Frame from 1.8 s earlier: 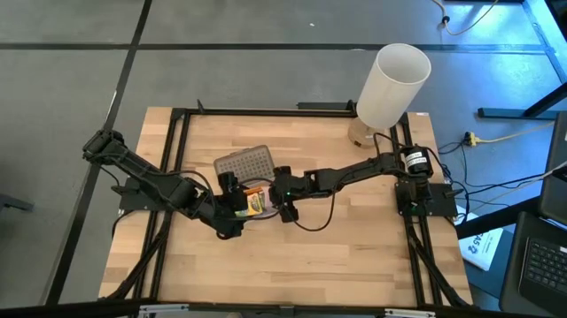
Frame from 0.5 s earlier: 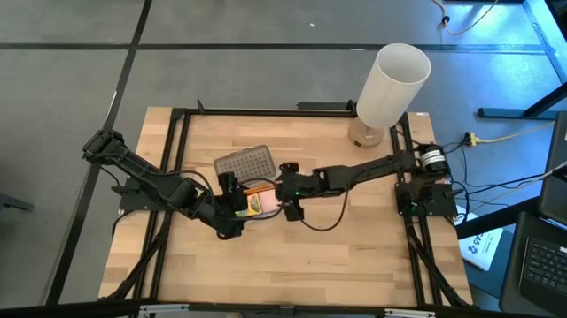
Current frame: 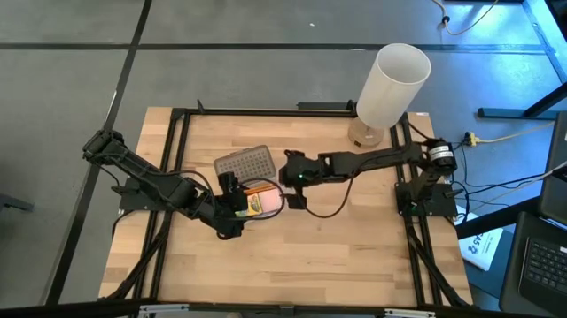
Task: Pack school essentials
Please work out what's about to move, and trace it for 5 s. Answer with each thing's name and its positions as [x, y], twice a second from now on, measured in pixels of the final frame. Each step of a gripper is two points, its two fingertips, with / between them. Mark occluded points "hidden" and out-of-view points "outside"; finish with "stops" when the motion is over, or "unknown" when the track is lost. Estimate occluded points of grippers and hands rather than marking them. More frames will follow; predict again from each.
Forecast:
translucent gray pencil box: [251, 183] [251, 183] [249, 186] [247, 189] [246, 197] [246, 197] [246, 197] [246, 198] [244, 199] [242, 201] [239, 204]
pink sticky note pad: [270, 200] [270, 200] [269, 202] [268, 205] [265, 215] [265, 215] [265, 215] [266, 215] [265, 216] [263, 218] [261, 220]
yellow crayon box: [247, 206] [247, 206] [245, 208] [244, 211] [241, 219] [241, 219] [241, 219] [242, 220] [241, 221] [239, 224] [237, 227]
orange pencils: [253, 191] [253, 191] [252, 193] [250, 195] [248, 202] [248, 202] [248, 203] [248, 203] [247, 204] [245, 207] [243, 209]
robot's left gripper: [249, 190]/[253, 215] [236, 191]/[239, 215] [229, 195]/[234, 216] [230, 207]/[230, 230] [230, 214]/[224, 237] [224, 221]/[214, 243] [225, 228]/[214, 249] [227, 228]/[214, 247] [226, 232]/[212, 251] [221, 237]/[205, 255] [221, 235]/[203, 249]
robot's right gripper: [280, 194]/[281, 171] [287, 186]/[289, 163] [287, 173]/[292, 151] [287, 173]/[292, 151] [287, 173]/[291, 151] [286, 177]/[290, 155] [286, 177]/[290, 155] [286, 177]/[290, 156] [281, 166]/[285, 146] [277, 177]/[279, 156] [273, 173]/[277, 152]

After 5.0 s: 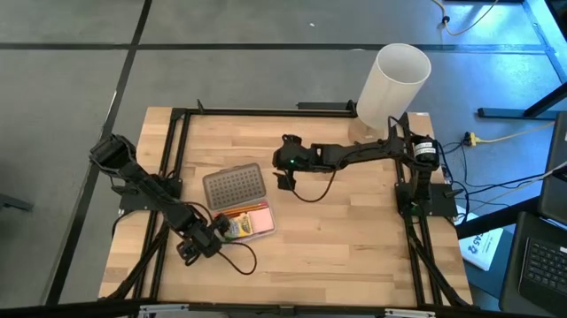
robot's left gripper: [221, 235]/[203, 249] [223, 235]/[203, 245] [223, 235]/[203, 245] [224, 233]/[202, 238] [224, 232]/[203, 236] [224, 232]/[203, 237] [224, 232]/[202, 237] [224, 232]/[202, 237] [223, 233]/[201, 238] [231, 229]/[211, 238] [230, 231]/[209, 241]
robot's right gripper: [273, 173]/[277, 152] [273, 170]/[276, 157] [271, 167]/[271, 166] [271, 167]/[272, 167] [268, 168]/[268, 168] [261, 171]/[261, 170] [260, 177]/[260, 177] [257, 182]/[257, 182] [253, 180]/[253, 180] stops

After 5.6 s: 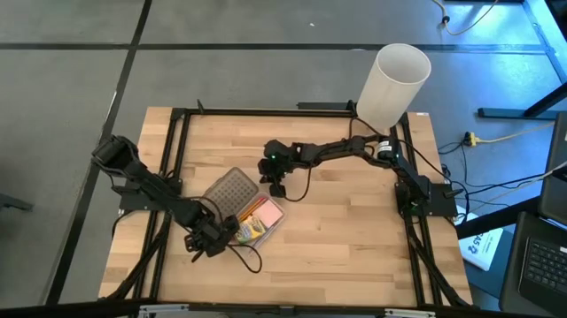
pink sticky note pad: [268, 213] [268, 211] [266, 212] [264, 216] [261, 221] stops
yellow crayon box: [249, 230] [249, 225] [244, 220] [241, 220] stops
robot's left gripper: [232, 236]/[211, 246] [231, 228]/[212, 240] [227, 218]/[209, 230] [223, 210]/[204, 220] [224, 211]/[204, 220] [224, 211]/[204, 220] [224, 211]/[204, 221] [224, 211]/[204, 221] stops
robot's right gripper: [260, 182]/[260, 182] [264, 192]/[264, 191] [266, 198]/[266, 198] [268, 206]/[268, 206] [277, 210]/[277, 210] [281, 182]/[281, 182] [279, 172]/[279, 172] [270, 176]/[270, 175] [269, 178]/[269, 178] [263, 179]/[263, 179] [260, 180]/[260, 180]

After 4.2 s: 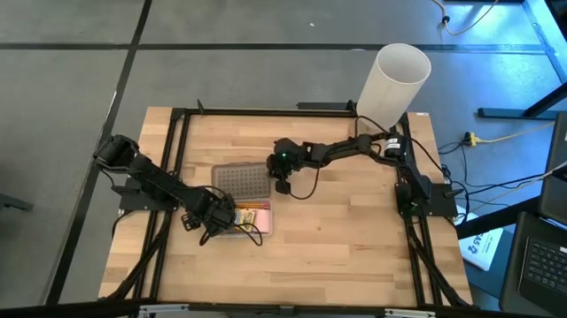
translucent gray pencil box: [242, 201] [241, 200] [240, 200] [237, 200] [232, 201] [229, 203] [227, 208] [228, 211] [227, 215] [227, 218] [227, 221]
pink sticky note pad: [260, 221] [260, 220] [260, 219] [255, 220] [249, 223] [246, 224] [245, 226] stops
yellow crayon box: [238, 221] [238, 220] [237, 220] [231, 220] [223, 221] [221, 223] stops
orange pencils: [244, 205] [243, 205] [243, 204] [240, 205] [235, 207] [233, 208] [231, 209] stops
robot's left gripper: [224, 211]/[204, 221] [224, 210]/[205, 220] [225, 208]/[207, 220] [216, 211]/[199, 226] [210, 204]/[196, 222] [207, 202]/[196, 222] [203, 202]/[194, 224] [201, 199]/[194, 223] [191, 220]/[184, 240] [199, 209]/[194, 230] [206, 216]/[202, 239]
robot's right gripper: [266, 179]/[266, 179] [261, 181]/[261, 181] [260, 180]/[260, 180] [258, 179]/[258, 179] [255, 180]/[255, 180] [252, 179]/[252, 179] [247, 183]/[247, 183] [245, 187]/[245, 187] [242, 196]/[242, 196] [243, 213]/[243, 213] [247, 223]/[247, 223]

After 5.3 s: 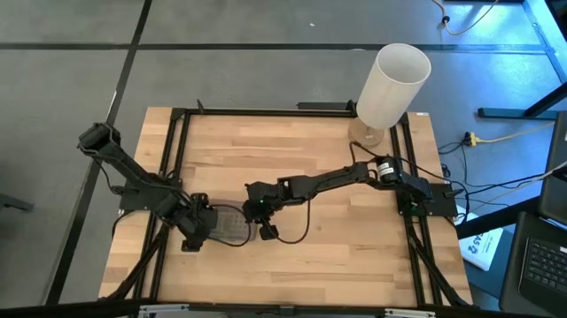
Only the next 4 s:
translucent gray pencil box: [227, 223] [233, 212] stops
pink sticky note pad: [244, 229] [251, 216] stops
yellow crayon box: [218, 226] [225, 218] stops
orange pencils: [230, 212] [235, 202] stops
robot's left gripper: [208, 217]/[205, 240] [210, 211]/[208, 234] [210, 207]/[204, 231] [210, 192]/[204, 216] [212, 186]/[206, 210] [212, 185]/[206, 209] [212, 185]/[206, 209] [212, 183]/[206, 208] [206, 175]/[203, 195]
robot's right gripper: [248, 222]/[248, 222] [254, 210]/[254, 210] [264, 191]/[264, 191] [288, 184]/[288, 184] [313, 184]/[313, 184] [336, 177]/[336, 177] [344, 174]/[344, 174] [344, 169]/[344, 167] [344, 169]/[344, 167]

